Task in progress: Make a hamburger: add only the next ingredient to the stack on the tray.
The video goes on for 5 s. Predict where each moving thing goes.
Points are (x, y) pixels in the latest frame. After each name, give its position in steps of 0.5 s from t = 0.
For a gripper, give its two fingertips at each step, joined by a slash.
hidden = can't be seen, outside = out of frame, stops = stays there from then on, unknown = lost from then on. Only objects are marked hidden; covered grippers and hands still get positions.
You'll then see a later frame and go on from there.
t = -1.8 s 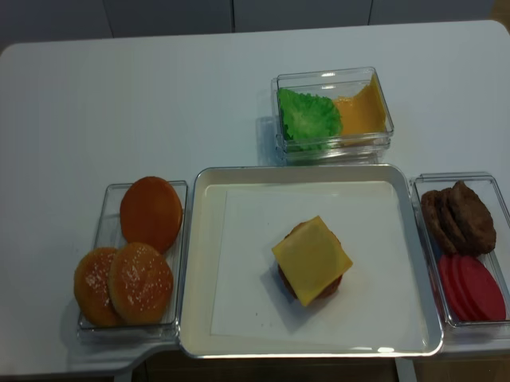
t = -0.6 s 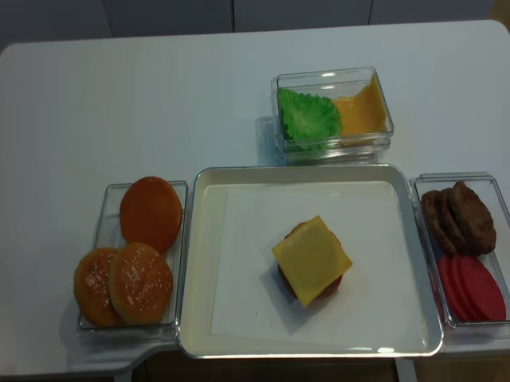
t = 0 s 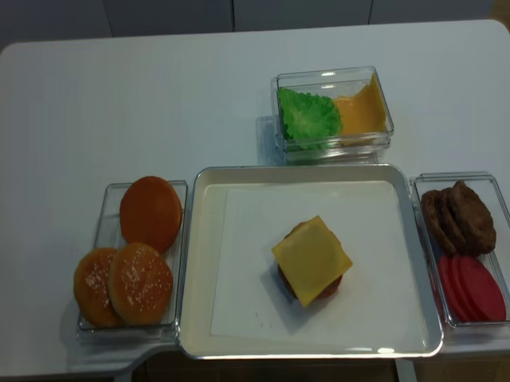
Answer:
sesame top bun: (104, 287) (104, 287) (104, 287) (104, 287) (104, 287) (104, 287) (105, 287) (107, 287) (110, 286) (112, 285) (107, 269)
black gripper: outside outside (83, 244)/(80, 251) (89, 257)/(86, 265) (96, 267)/(92, 276) (99, 266)/(94, 276) (100, 268)/(96, 277) (102, 271)/(98, 279) (105, 268)/(101, 276) (107, 266)/(103, 274) (101, 250)/(97, 258)

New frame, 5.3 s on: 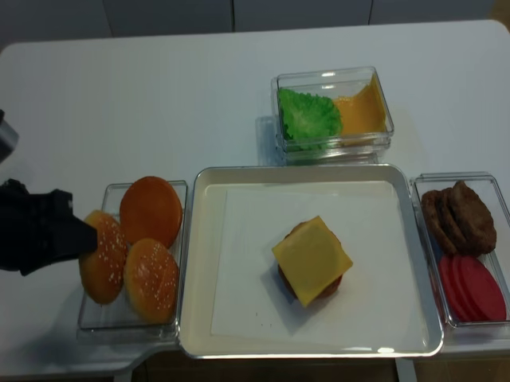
sesame top bun: (104, 257) (115, 226) (151, 206) (223, 203) (294, 213) (321, 233) (320, 244) (331, 240) (333, 240) (329, 236) (323, 241)
sesame top bun: (151, 281) (142, 289) (136, 294) stops
black gripper: (96, 239)/(92, 247) (104, 211)/(100, 220) (138, 193)/(133, 202) (211, 190)/(206, 199) (283, 201)/(278, 209) (313, 220)/(308, 229) (312, 230)/(308, 238) (324, 223)/(319, 232) (326, 223)/(321, 231) (322, 219)/(317, 228) (315, 224)/(311, 233)

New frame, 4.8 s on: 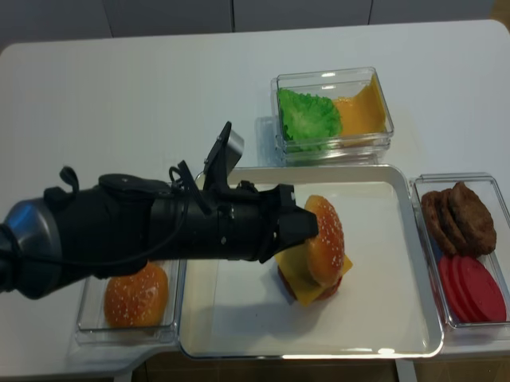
sesame top bun: (324, 241) (322, 240) (317, 240) (313, 242) (311, 244) (312, 247) (313, 248) (313, 253) (311, 258) stops
black gripper: (316, 224)/(312, 233) (314, 223)/(309, 232) (318, 216)/(305, 232) (317, 219)/(303, 236) (317, 225)/(303, 241) (319, 233)/(305, 246) (320, 236)/(306, 248) (321, 251)/(307, 259) (316, 260)/(303, 265) (312, 264)/(299, 269) (315, 256)/(301, 265)

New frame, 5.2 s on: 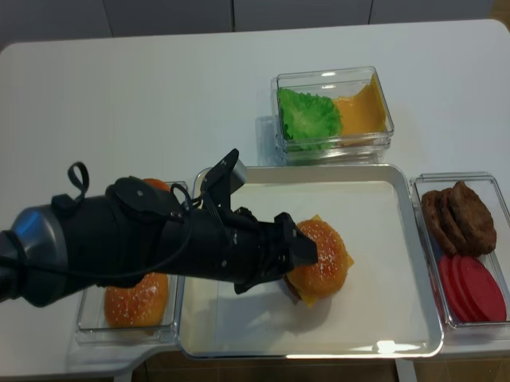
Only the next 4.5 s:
black gripper: (316, 252)/(302, 263) (315, 248)/(300, 260) (292, 212)/(279, 224) (220, 190)/(209, 198) (105, 226)/(98, 233) (49, 260)/(43, 267) outside outside outside outside

